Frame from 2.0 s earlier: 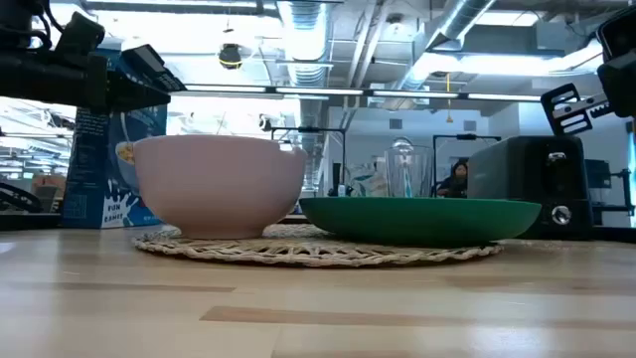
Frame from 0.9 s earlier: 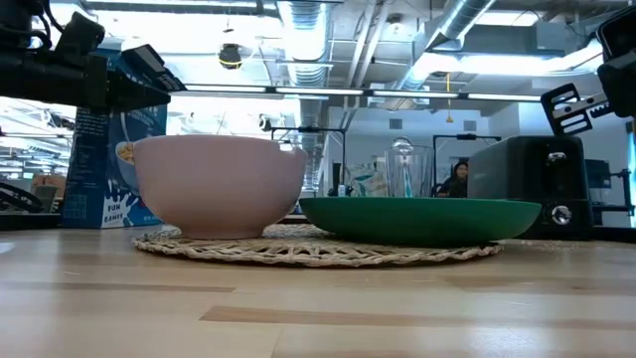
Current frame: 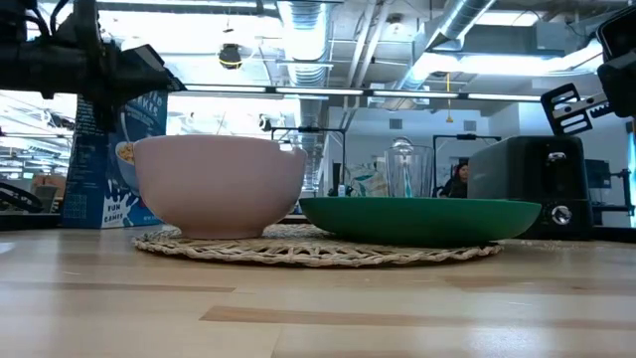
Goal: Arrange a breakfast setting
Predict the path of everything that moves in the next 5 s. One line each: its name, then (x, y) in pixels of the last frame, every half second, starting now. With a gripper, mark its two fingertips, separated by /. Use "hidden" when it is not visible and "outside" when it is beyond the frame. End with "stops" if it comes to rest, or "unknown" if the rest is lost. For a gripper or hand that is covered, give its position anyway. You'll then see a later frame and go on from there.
blue Frosted Flakes cereal box: (118, 139) (118, 139) (118, 139) (118, 139) (118, 139) (118, 139) (118, 139) (113, 140) (111, 143) (121, 136) (146, 87)
robot's left gripper: (171, 75)/(171, 75) (186, 3)/(186, 3) outside outside (154, 9)/(168, 3) (144, 38)/(158, 35) (139, 61)/(154, 59) (121, 88)/(136, 89) (105, 111)/(109, 112) (115, 95)/(115, 95) (140, 41)/(140, 41)
robot's right gripper: outside outside outside/(623, 34) outside/(588, 2) (548, 15)/(541, 21) (540, 29)/(533, 34) (539, 29)/(532, 34) (539, 29)/(532, 34) (540, 29)/(533, 34) (540, 28)/(533, 33) (525, 33)/(510, 48)

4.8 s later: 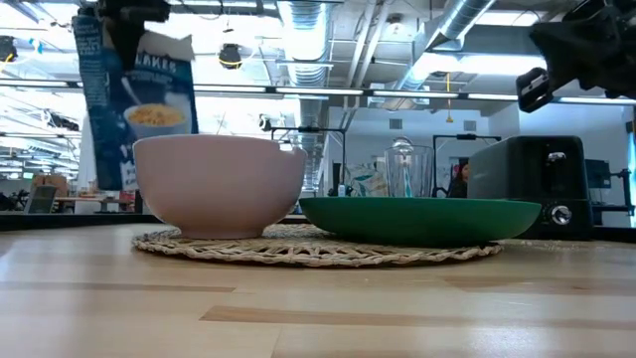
blue Frosted Flakes cereal box: (137, 107) (159, 56) (216, 40) (273, 24) (325, 14) (358, 10) (379, 8) (392, 8) (393, 9) (385, 8) (378, 7)
robot's left gripper: (131, 65)/(131, 65) (147, 6)/(147, 6) outside outside outside outside outside outside outside outside outside
robot's right gripper: (532, 31)/(523, 39) (513, 36)/(490, 64) (517, 24)/(489, 58) (508, 30)/(486, 62) (484, 56)/(475, 88) (485, 41)/(471, 72) (480, 30)/(463, 71) (467, 2)/(446, 46) outside/(427, 24) outside/(414, 29) outside/(421, 8)

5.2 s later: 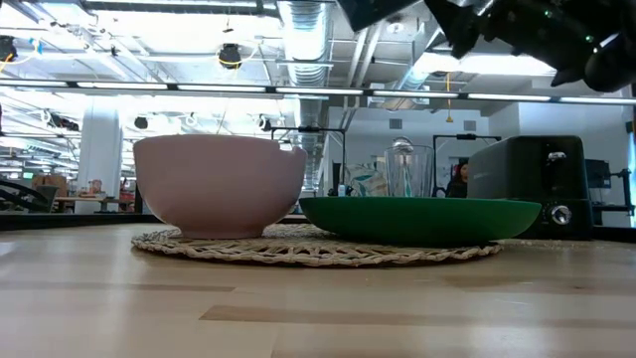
blue Frosted Flakes cereal box: (376, 5) (375, 3) (372, 2) (370, 2) (371, 3) (374, 4) (385, 8) (400, 13) (398, 20) (374, 39) (371, 60)
robot's right gripper: outside outside outside outside outside outside outside outside/(427, 7) outside/(437, 20) (462, 21)/(435, 60) (465, 46)/(439, 83)

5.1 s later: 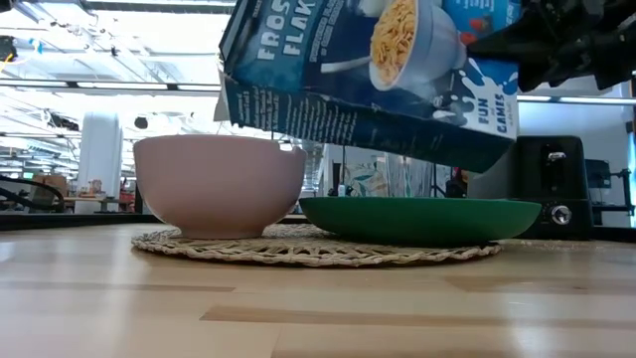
blue Frosted Flakes cereal box: (372, 65) (380, 57) (380, 53) (372, 48) (362, 43) (354, 40) (352, 41) (351, 41) (347, 38) stops
robot's left gripper: outside outside outside outside outside outside outside outside outside (168, 32)/(174, 17) (180, 39)/(179, 22)
robot's right gripper: (466, 47)/(439, 85) (470, 29)/(445, 71) (467, 20)/(443, 63) (451, 10)/(430, 53) outside/(431, 45) (449, 2)/(429, 47) outside/(425, 22) outside/(407, 28) outside/(411, 20) outside/(410, 27) outside/(409, 26)

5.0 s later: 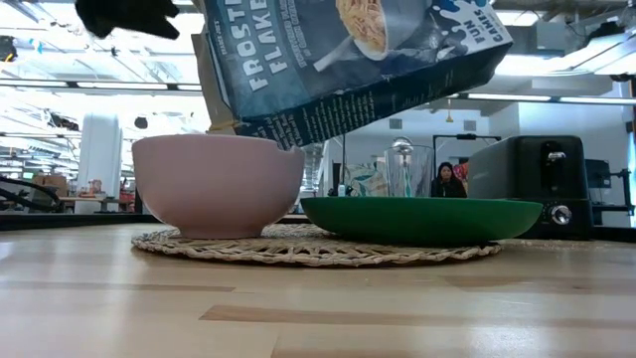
blue Frosted Flakes cereal box: (345, 39) (343, 37) (343, 36) (341, 35) (337, 34) (333, 33) (332, 33) (333, 32) (335, 32) (339, 31) (339, 37)
robot's left gripper: (180, 39)/(179, 22) (221, 45)/(223, 27) (242, 33)/(242, 24) (246, 32)/(246, 32) (244, 45)/(244, 45) (241, 37)/(241, 37) (241, 37)/(241, 37) (244, 11)/(244, 11) (244, 11)/(244, 11) outside outside
robot's right gripper: outside/(409, 26) outside/(406, 23) outside/(405, 21) outside/(404, 2) outside/(385, 2) outside outside outside/(391, 1) outside/(403, 6) outside/(413, 22) (434, 5)/(417, 45)

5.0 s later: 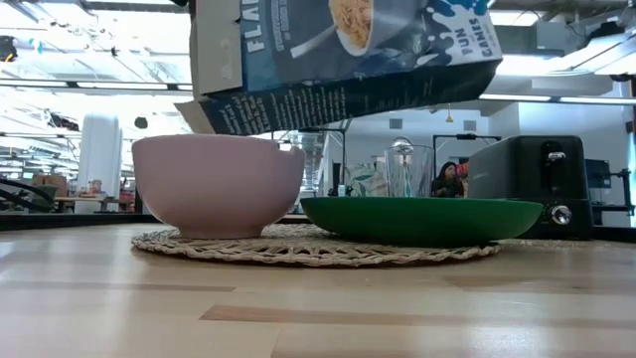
blue Frosted Flakes cereal box: (339, 37) (324, 43) (307, 50) (303, 53) (306, 53) (308, 53) (311, 52) (313, 52) (315, 51) (323, 50) (341, 47)
robot's right gripper: (434, 5)/(417, 45) (433, 14)/(415, 59) (430, 28)/(413, 71) outside/(440, 29) outside/(425, 5) outside/(393, 21) outside/(368, 14) outside/(369, 12) outside/(361, 39) (367, 8)/(360, 49) (378, 25)/(374, 42)

